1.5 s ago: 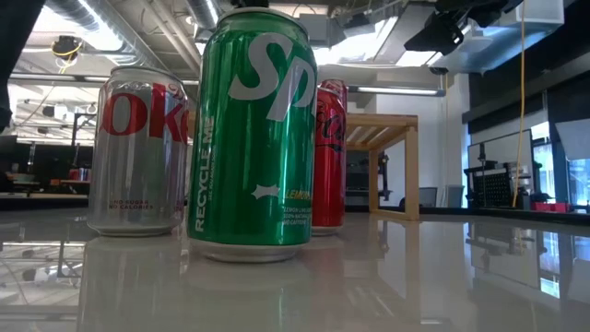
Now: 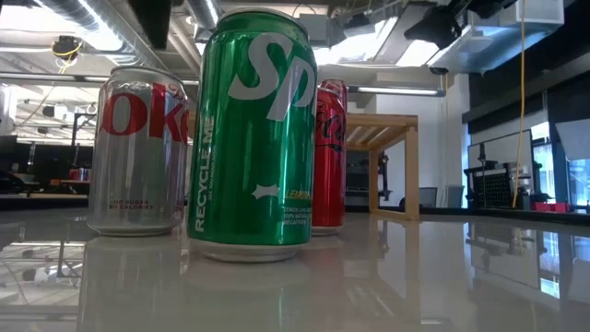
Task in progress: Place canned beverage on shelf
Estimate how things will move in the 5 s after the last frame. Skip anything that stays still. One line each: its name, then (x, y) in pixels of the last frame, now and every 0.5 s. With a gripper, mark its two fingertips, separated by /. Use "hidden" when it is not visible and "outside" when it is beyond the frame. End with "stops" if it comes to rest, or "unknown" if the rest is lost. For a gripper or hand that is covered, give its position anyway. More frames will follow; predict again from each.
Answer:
silver Diet Coke can: (138, 151) (138, 151) (138, 151) (141, 153) (152, 130) (177, 46) (246, 15) hidden hidden hidden hidden
robot's left gripper: (175, 53)/(184, 10) (155, 102)/(157, 82) (154, 139)/(156, 128) (159, 149)/(162, 143) (166, 143)/(166, 134) (187, 61)/(186, 25) (262, 10)/outside (269, 58)/(280, 37) (241, 79)/(251, 66) (237, 81)/(247, 71) (236, 81)/(246, 72)
robot's right gripper: outside/(407, 39) outside outside outside outside outside/(412, 27) (428, 1)/(405, 40) stops

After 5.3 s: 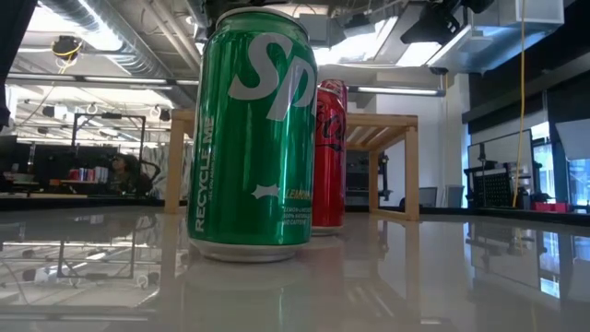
robot's left gripper: (237, 81)/(246, 72) (238, 82)/(247, 73) (241, 85)/(250, 76) (242, 85)/(251, 76) (241, 86)/(252, 75) (241, 86)/(252, 74) (246, 53)/(257, 40) outside outside (255, 18)/outside (254, 2)/outside
robot's right gripper: (427, 5)/(404, 43) (429, 9)/(406, 46) (430, 8)/(406, 46) (430, 8)/(406, 46) (430, 8)/(406, 46) (430, 8)/(406, 46) (429, 8)/(406, 46) (429, 8)/(406, 46) outside/(420, 33) outside/(466, 1) outside

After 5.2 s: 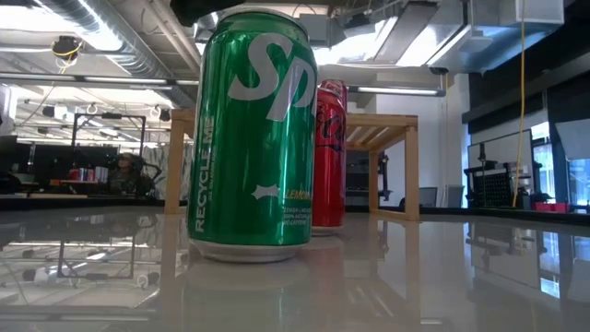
red Coke Zero can: hidden hidden hidden hidden hidden hidden (482, 52) (410, 23) (386, 36) (378, 61) (369, 81)
robot's left gripper: outside (254, 0)/outside (254, 0)/outside (254, 0)/outside (254, 0)/outside (254, 0)/outside (254, 0)/outside (253, 2)/outside (253, 5)/outside (254, 13)/outside (283, 43)/(298, 10)
robot's right gripper: outside outside outside outside outside outside (526, 58)/(493, 94) outside/(397, 20) (388, 15)/(383, 37) (384, 45)/(381, 60) (373, 71)/(370, 83)

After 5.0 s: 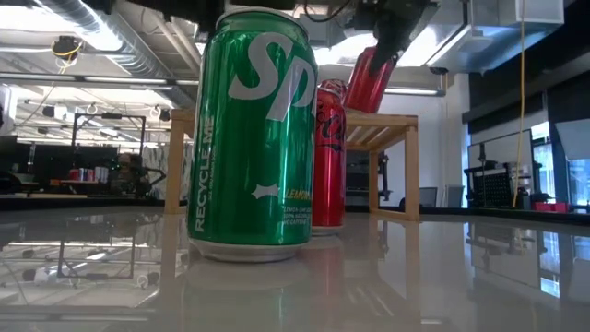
red Coke Zero can: (369, 81) (366, 84) (364, 85) (362, 86) (360, 88) (355, 89) (350, 91) stops
robot's left gripper: (283, 43)/(298, 10) (289, 52)/(306, 21) (289, 52)/(306, 21) (289, 52)/(306, 21) (289, 53)/(306, 22) (289, 52)/(306, 21) (291, 38)/(308, 4) (295, 17)/outside (269, 39)/outside (252, 52)/(271, 16) (221, 86)/(242, 61)
robot's right gripper: (373, 71)/(370, 83) (371, 75)/(367, 85) (371, 75)/(367, 86) (371, 76)/(367, 86) (368, 80)/(367, 87) (368, 81)/(368, 87) (388, 76)/(386, 84) (406, 29)/(398, 54) (415, 40)/(401, 71) (421, 63)/(401, 95) (423, 56)/(396, 87)

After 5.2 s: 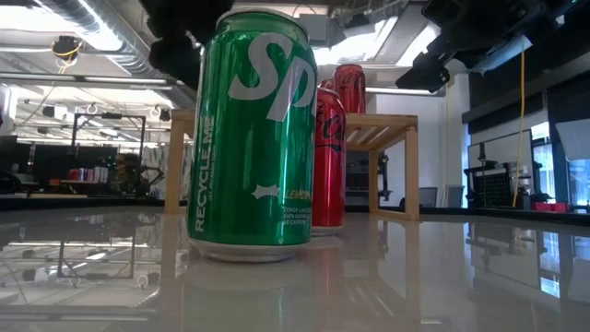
red Coca-Cola can with white lettering: hidden hidden hidden hidden hidden (286, 48) (300, 35) hidden hidden hidden (314, 76)
robot's left gripper: (224, 97)/(246, 76) (224, 142)/(246, 137) (229, 153)/(253, 150) (231, 157)/(250, 153) (234, 149)/(252, 139) (276, 83)/(293, 64) (297, 31)/(310, 13) (289, 50)/(301, 37) (291, 69)/(303, 58) (294, 69)/(306, 57) (305, 59)/(318, 45)

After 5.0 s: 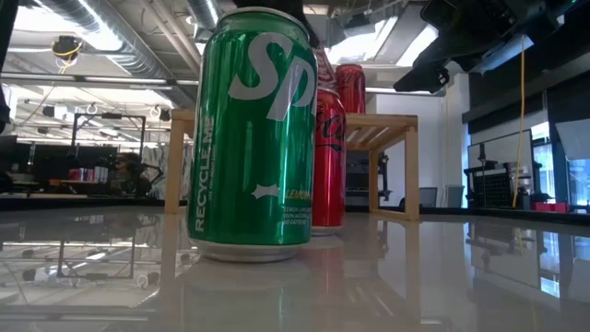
red Coca-Cola can with white lettering: (314, 76) (307, 80) (306, 82) (305, 84) stops
robot's left gripper: (305, 59)/(318, 45) (305, 76)/(317, 63) (306, 79)/(318, 66) (305, 80)/(319, 66) (303, 81)/(317, 69) (302, 81)/(317, 70) (302, 81)/(317, 70) (301, 81)/(318, 67) (302, 79)/(320, 65) (305, 74)/(323, 60) (305, 39)/(324, 22)

